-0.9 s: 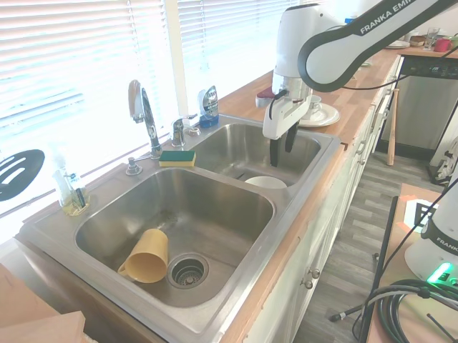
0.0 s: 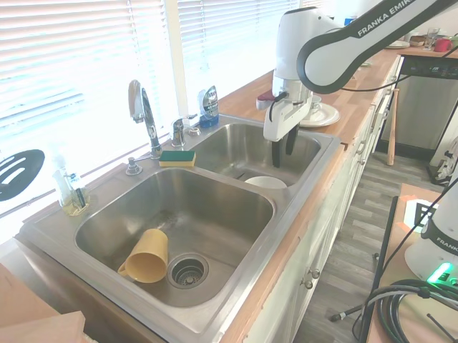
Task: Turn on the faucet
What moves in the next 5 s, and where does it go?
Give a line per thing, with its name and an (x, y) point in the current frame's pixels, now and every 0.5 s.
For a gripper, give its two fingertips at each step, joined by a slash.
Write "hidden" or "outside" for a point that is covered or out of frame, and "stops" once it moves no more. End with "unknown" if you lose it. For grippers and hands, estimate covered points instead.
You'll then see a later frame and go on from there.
gripper: (290, 155)/(279, 168) (285, 160)/(278, 168) (256, 156)/(254, 158) (219, 147)/(219, 147) (204, 142)/(204, 142) (193, 129)/(193, 129) (191, 122)/(191, 122) (186, 115)/(186, 115) (182, 110)/(182, 110) (191, 126)/(191, 126) (223, 147)/(223, 147)

